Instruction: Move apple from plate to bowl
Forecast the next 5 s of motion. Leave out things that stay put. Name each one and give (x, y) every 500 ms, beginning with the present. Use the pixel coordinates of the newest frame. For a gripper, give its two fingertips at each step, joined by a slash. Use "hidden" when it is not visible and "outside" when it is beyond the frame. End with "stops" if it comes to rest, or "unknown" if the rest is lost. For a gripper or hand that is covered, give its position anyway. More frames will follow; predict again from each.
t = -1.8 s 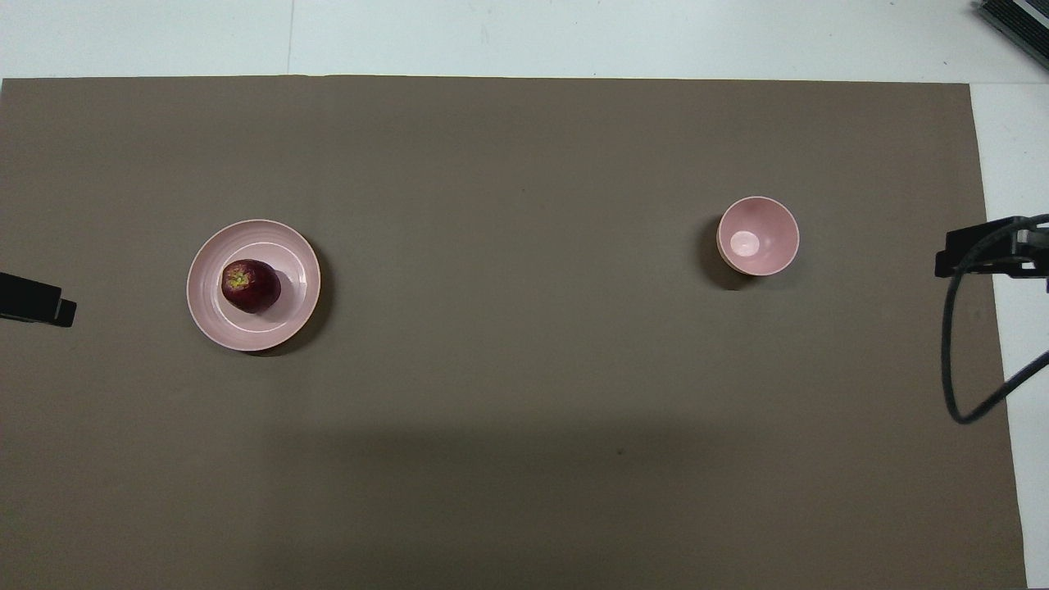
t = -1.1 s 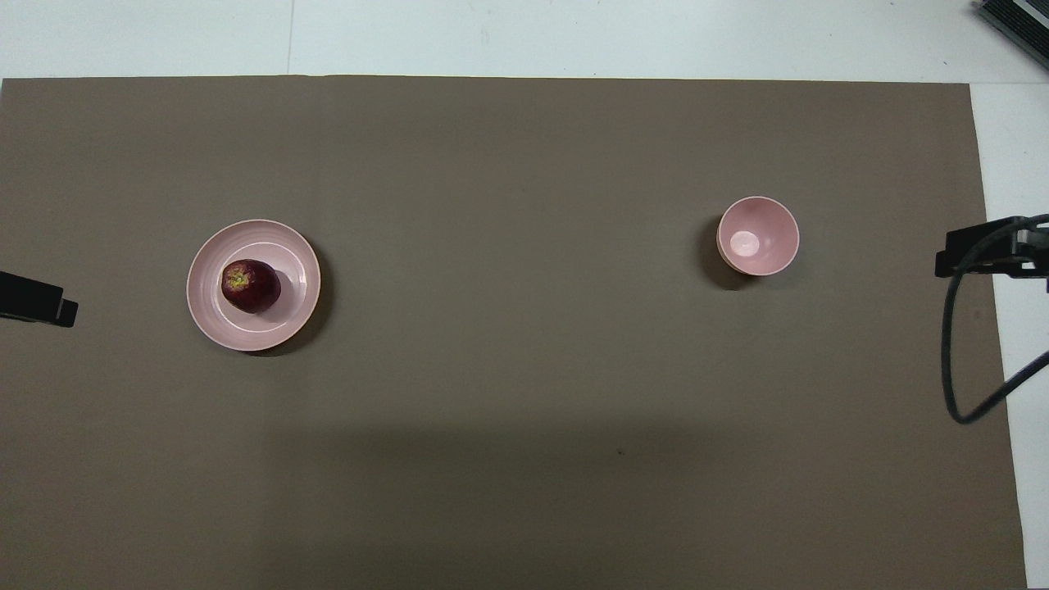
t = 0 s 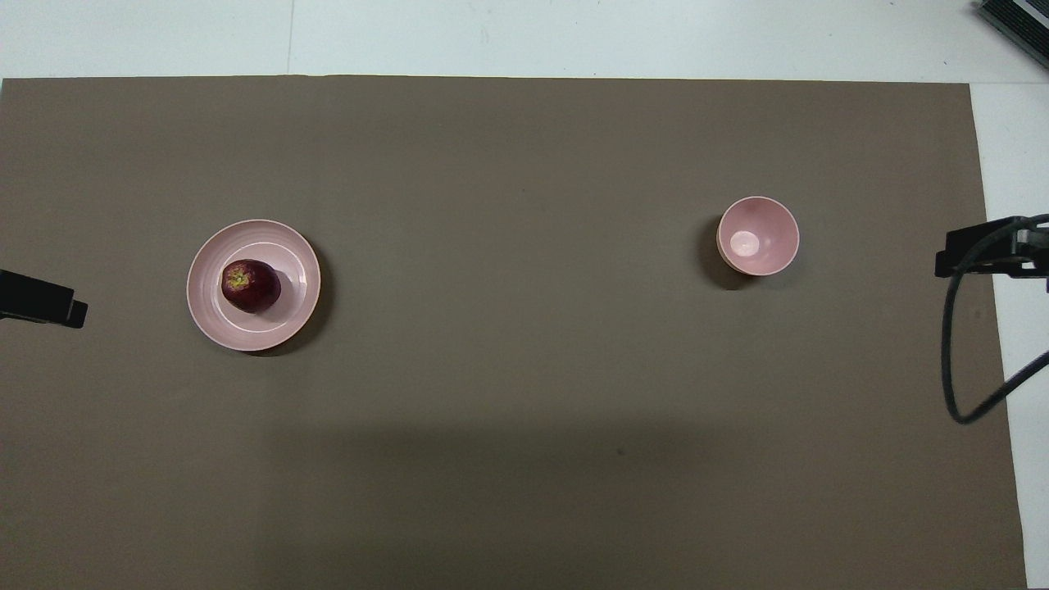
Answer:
dark red apple: (251, 285) (251, 285) (251, 285) (251, 285) (251, 285) (251, 285) (252, 285) (249, 274) (283, 267) (324, 275) (356, 285)
robot's left gripper: (75, 314)/outside (102, 294)/(7, 285) (171, 265)/(90, 257) (222, 265)/(152, 258) (272, 272)/(210, 267) (278, 286)/(219, 282) (274, 284)/(227, 281) (273, 259)/(225, 261) (308, 248)/(264, 261) (338, 256)/(297, 277) (371, 268)/(330, 295)
robot's right gripper: (1045, 284)/(943, 268) (1045, 284)/(943, 268) (1045, 284)/(943, 268) (1045, 284)/(943, 268) (1046, 284)/(944, 268) outside/(961, 267) outside/(960, 272) outside/(966, 273) outside/(972, 273) (1004, 286)/(920, 264) (909, 307)/(849, 291)

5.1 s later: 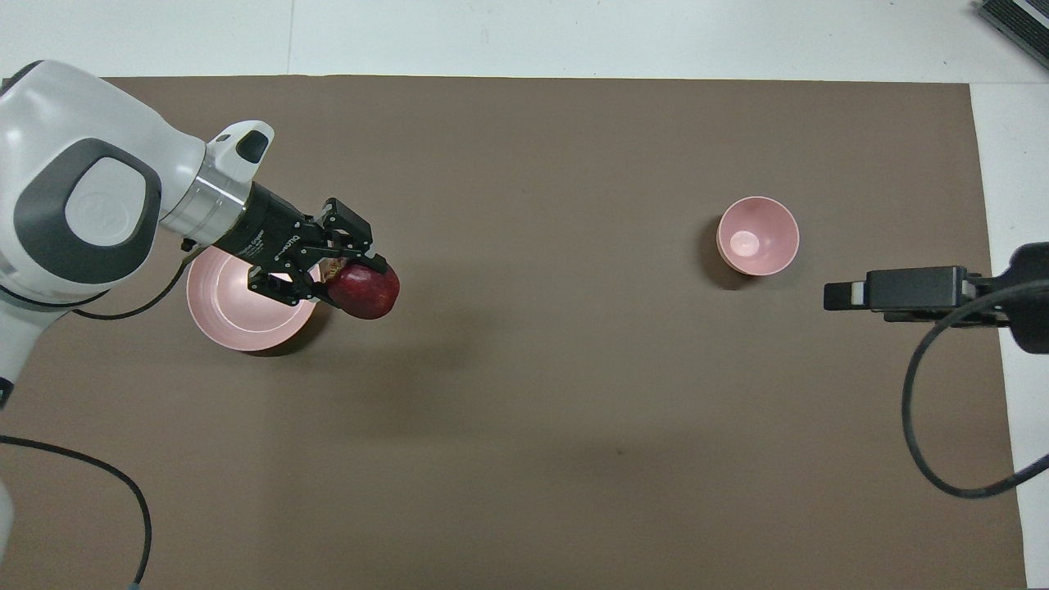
dark red apple: (362, 287) (397, 292) (464, 305) (590, 323) (673, 349) (700, 375) (704, 392) (706, 398) (712, 390) (736, 364) (771, 332)
robot's left gripper: (381, 267)/(341, 298) (433, 269)/(400, 319) (521, 284)/(488, 345) (638, 289)/(613, 360) (694, 311)/(672, 384) (710, 333)/(686, 405) (715, 353)/(691, 425) (718, 359)/(694, 431) (717, 349)/(686, 438) (686, 342)/(650, 425) (625, 349)/(574, 410)
robot's right gripper: (892, 309)/(836, 296) (846, 327)/(801, 327) (782, 336)/(761, 340) (727, 348)/(730, 358) (705, 357)/(715, 370) (698, 369)/(707, 383) (690, 383)/(697, 398) (692, 381)/(699, 395) (697, 378)/(703, 389) (721, 345)/(722, 344) (762, 327)/(739, 321)

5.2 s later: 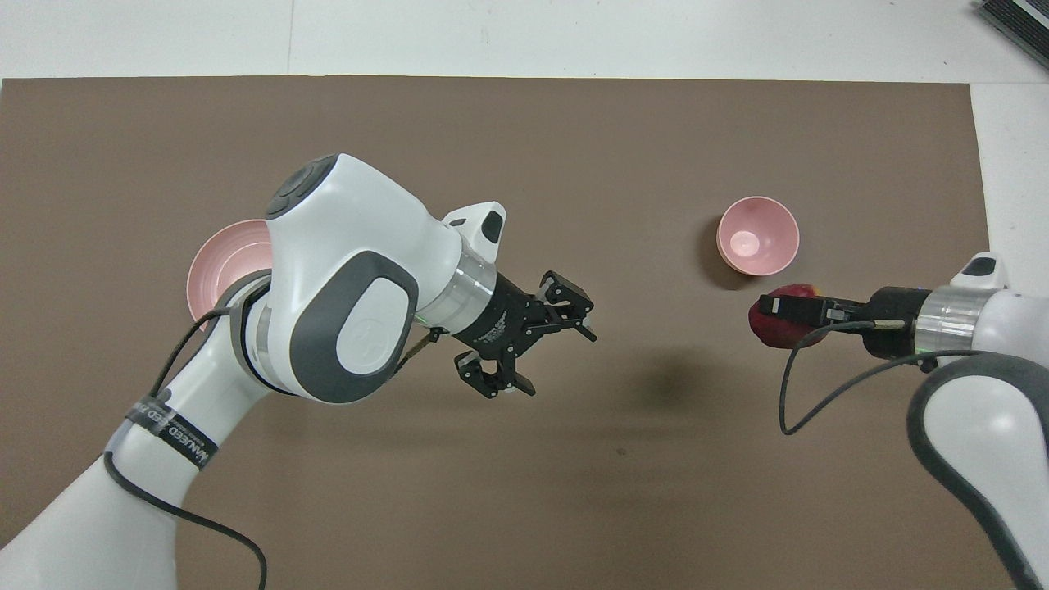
dark red apple: (788, 316) (806, 265) (787, 233) (774, 228) (765, 234) stops
robot's left gripper: (587, 335)/(532, 385) (486, 306)/(429, 340) (394, 282)/(330, 295) (317, 264)/(253, 253) (285, 250)/(221, 238) (250, 238)/(181, 227) (205, 241)/(127, 237) (122, 292)/(26, 287) (119, 300)/(24, 295) (117, 311)/(22, 306) (103, 310)/(8, 307)
robot's right gripper: (795, 314)/(759, 308) (829, 266)/(775, 265) (815, 225)/(762, 231) (792, 218)/(741, 227) (795, 219)/(745, 231) (795, 223)/(738, 234) (797, 218)/(736, 217) (878, 224)/(805, 213) (1003, 246)/(913, 227) outside/(970, 267) outside/(954, 274)

